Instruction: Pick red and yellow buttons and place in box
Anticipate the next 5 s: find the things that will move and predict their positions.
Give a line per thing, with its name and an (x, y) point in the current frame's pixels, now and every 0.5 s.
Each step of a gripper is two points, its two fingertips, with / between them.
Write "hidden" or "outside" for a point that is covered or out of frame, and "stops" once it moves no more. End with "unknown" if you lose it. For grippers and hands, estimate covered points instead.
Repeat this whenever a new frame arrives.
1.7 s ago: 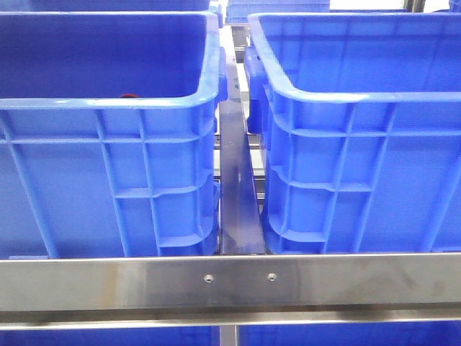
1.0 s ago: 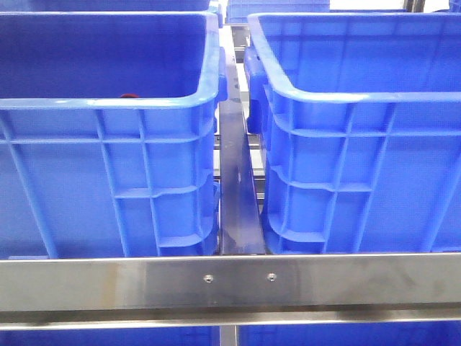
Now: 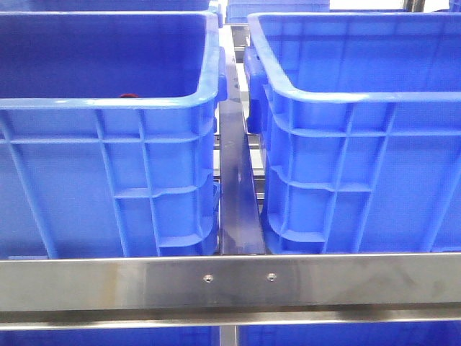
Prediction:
yellow push button: hidden hidden hidden hidden hidden hidden (55, 28) (82, 8) hidden hidden hidden
left gripper: outside outside outside (6, 89)/(65, 94) (31, 133)/(78, 131) (45, 139)/(73, 136) (44, 67)/(69, 55) (73, 31)/(89, 17) (138, 19)/(149, 8) (210, 10)/(219, 1) (210, 11)/(219, 1)

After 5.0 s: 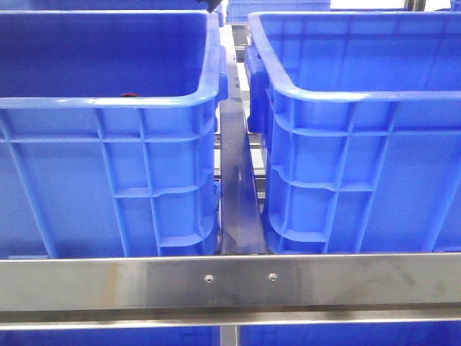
yellow push button: hidden hidden hidden hidden hidden (326, 8) (398, 48) (378, 84) (365, 102) stops
left gripper: (210, 11)/(219, 1) (210, 11)/(219, 1) (210, 11)/(219, 1) (206, 10)/(216, 1) (200, 9)/(212, 0) (194, 7)/(209, 0) stops
right gripper: outside outside outside outside outside outside (388, 17)/(398, 16) (365, 58)/(375, 56) (351, 79)/(361, 76) stops

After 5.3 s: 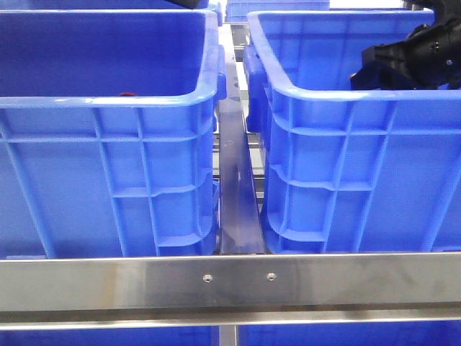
red push button: (129, 114) (129, 114) (129, 114) (129, 114) (130, 114) (131, 86) (128, 15) (204, 0) (228, 2) stops
left gripper: (193, 9)/(209, 0) (171, 10)/(194, 0) (55, 51)/(120, 37) (60, 95)/(131, 79) (95, 125)/(146, 112) (117, 101)/(138, 92) (120, 29)/(137, 18) (192, 20)/(205, 5) (213, 27)/(228, 10) stops
right gripper: (352, 86)/(362, 74) (373, 46)/(406, 49) outside outside outside outside outside outside outside outside outside

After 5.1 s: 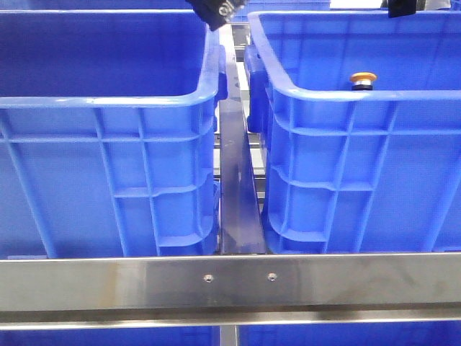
red push button: (230, 3) (342, 3) (414, 38) (419, 73) (412, 91) (406, 105) stops
left gripper: (214, 30)/(229, 12) (201, 20)/(220, 0) (200, 22)/(218, 0) (200, 20)/(218, 0) (201, 16)/(218, 0) (192, 14)/(207, 0) (140, 21)/(157, 2) outside outside outside outside
right gripper: outside outside (413, 35)/(422, 33) (408, 43)/(425, 42) (400, 58)/(429, 57) (394, 70)/(432, 68) outside outside outside outside outside

